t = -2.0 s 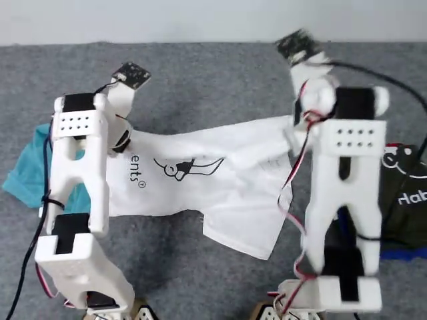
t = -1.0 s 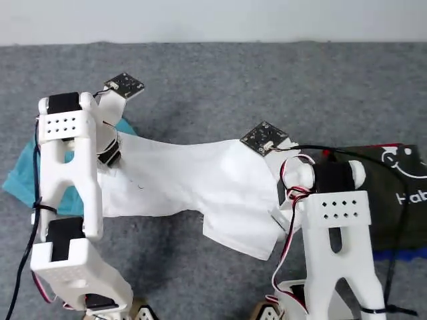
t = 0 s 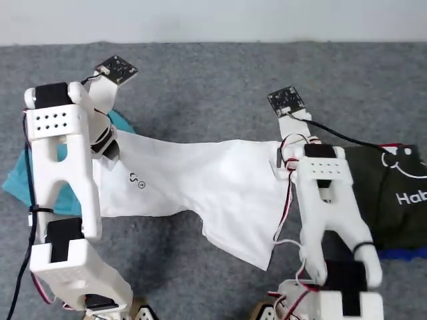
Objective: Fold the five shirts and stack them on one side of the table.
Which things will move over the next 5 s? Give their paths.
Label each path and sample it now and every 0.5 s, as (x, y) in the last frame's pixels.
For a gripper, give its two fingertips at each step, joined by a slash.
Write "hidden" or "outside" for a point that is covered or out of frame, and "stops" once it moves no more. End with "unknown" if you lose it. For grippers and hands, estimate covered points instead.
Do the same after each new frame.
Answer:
white T-shirt: (203, 187) (203, 186) (207, 185) (223, 179) stops
teal T-shirt: (69, 163) (69, 163) (69, 163) (69, 163) (69, 163) (69, 163) (54, 165) (34, 169) (28, 172) stops
left gripper: (115, 162)/(107, 165) (120, 161)/(110, 164) (124, 161)/(112, 163) (126, 165)/(108, 163) (127, 172)/(105, 168) (98, 168)/(83, 170) (49, 174)/(38, 178) (17, 175)/(5, 183) (47, 158)/(26, 168) (91, 155)/(59, 161) (119, 184)/(85, 179)
right gripper: (279, 180)/(285, 177) (277, 181)/(283, 178) (282, 178)/(287, 176) (305, 163)/(311, 161) (308, 162)/(316, 160) (303, 163)/(314, 158) (298, 165)/(311, 158) (291, 176)/(305, 167) (289, 205)/(300, 195) (295, 237)/(300, 223) (295, 252)/(297, 237)

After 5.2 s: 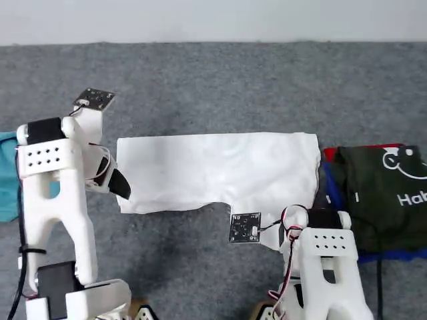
white T-shirt: (223, 179) (223, 179) (223, 179) (223, 177) (221, 175) (219, 172) stops
left gripper: (129, 199)/(94, 190) (129, 199)/(94, 190) (129, 199)/(94, 190) (129, 199)/(94, 190) (129, 199)/(94, 190) (131, 209)/(96, 199) (132, 211)/(97, 201) (132, 211)/(97, 201) (132, 211)/(97, 201) (135, 219)/(100, 209) (136, 221)/(101, 212)
right gripper: (294, 255)/(295, 240) (294, 249)/(295, 238) (295, 242)/(296, 236) (292, 229)/(294, 224) (287, 210)/(289, 205) (283, 185)/(286, 181) (290, 174)/(293, 169) (294, 171)/(300, 164) (297, 169)/(306, 160) (258, 186)/(269, 174) (246, 187)/(258, 175)

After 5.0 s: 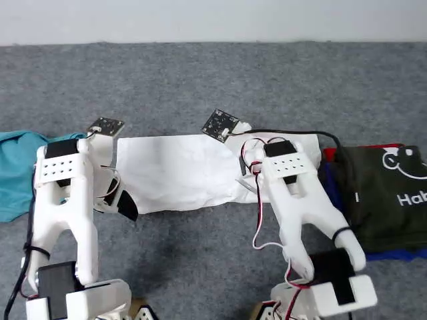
left gripper: (136, 221)/(101, 212) (136, 221)/(101, 212) (136, 216)/(103, 208) (137, 199)/(109, 198) (141, 191)/(118, 192) (140, 193)/(124, 191) (143, 191)/(134, 188) (170, 181)/(162, 178) (197, 171)/(190, 169) (226, 177)/(220, 174) (257, 186)/(251, 182)
right gripper: (246, 187)/(258, 175) (242, 186)/(253, 175) (246, 182)/(258, 170) (253, 184)/(266, 172) (255, 188)/(268, 176) (255, 188)/(268, 176) (263, 189)/(276, 177) (284, 189)/(298, 178) (305, 189)/(320, 180) (312, 189)/(327, 181) (315, 190)/(330, 182)

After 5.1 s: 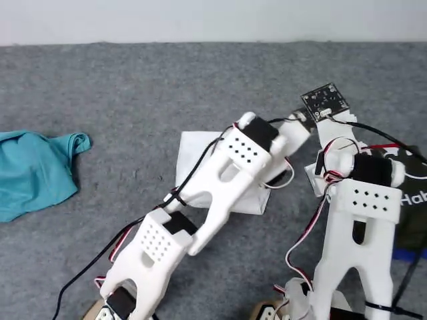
left gripper: (263, 188)/(257, 184) (263, 199)/(255, 192) (251, 144)/(238, 140) (196, 158)/(176, 148) (190, 159)/(172, 150) (182, 160)/(159, 151) (176, 160)/(150, 151) stops
right gripper: (316, 190)/(331, 182) (316, 190)/(331, 182) (316, 190)/(331, 182) (247, 198)/(260, 188) (231, 198)/(243, 188) (222, 184)/(235, 176) (211, 177)/(224, 169) (223, 167)/(237, 160) (246, 151)/(258, 145) (255, 144)/(263, 140) (255, 148)/(263, 144)

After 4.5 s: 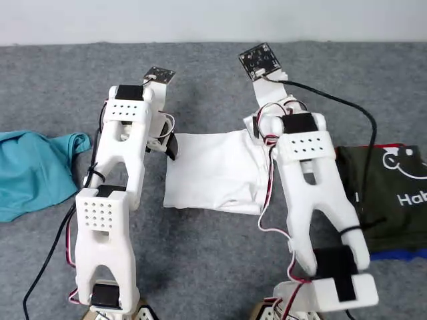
white T-shirt: (218, 171) (219, 171) (219, 171) (220, 172) (220, 172) (220, 171) (220, 171) (246, 148) (301, 134) (349, 122) (377, 132)
left gripper: (175, 160)/(148, 151) (175, 160)/(148, 152) (175, 161)/(149, 152) (171, 156)/(145, 148) (171, 155)/(145, 147) (171, 155)/(145, 147) (171, 155)/(145, 147) (171, 155)/(145, 147) (171, 161)/(144, 152) (171, 166)/(144, 157) (171, 169)/(144, 161)
right gripper: (255, 144)/(263, 140) (255, 148)/(263, 144) (254, 151)/(262, 147) (258, 154)/(269, 149) (254, 162)/(269, 158) (245, 165)/(262, 161) (246, 162)/(254, 160) (272, 133)/(278, 132) (327, 118)/(332, 119) (374, 107)/(379, 109) (403, 120)/(408, 122)

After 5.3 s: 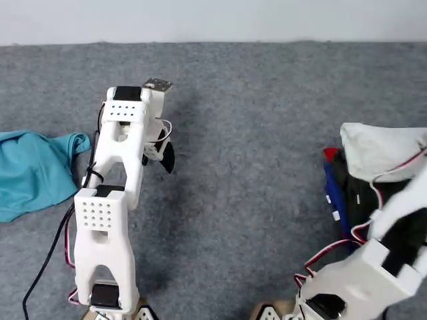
white T-shirt: (390, 155) (396, 177) (399, 193) (399, 196) (397, 198) (396, 199) (396, 199) (396, 199) (394, 200) (391, 199) (390, 199)
left gripper: (170, 174)/(144, 166) (170, 175)/(144, 167) (170, 175)/(144, 167) (170, 175)/(144, 167) (170, 180)/(144, 173) stops
right gripper: (421, 150)/(426, 153) outside outside outside (363, 199)/(378, 204) (361, 188)/(376, 193) (358, 169)/(373, 173) (354, 154)/(369, 158) (350, 152)/(365, 155) (346, 154)/(360, 157) (348, 151)/(363, 154)

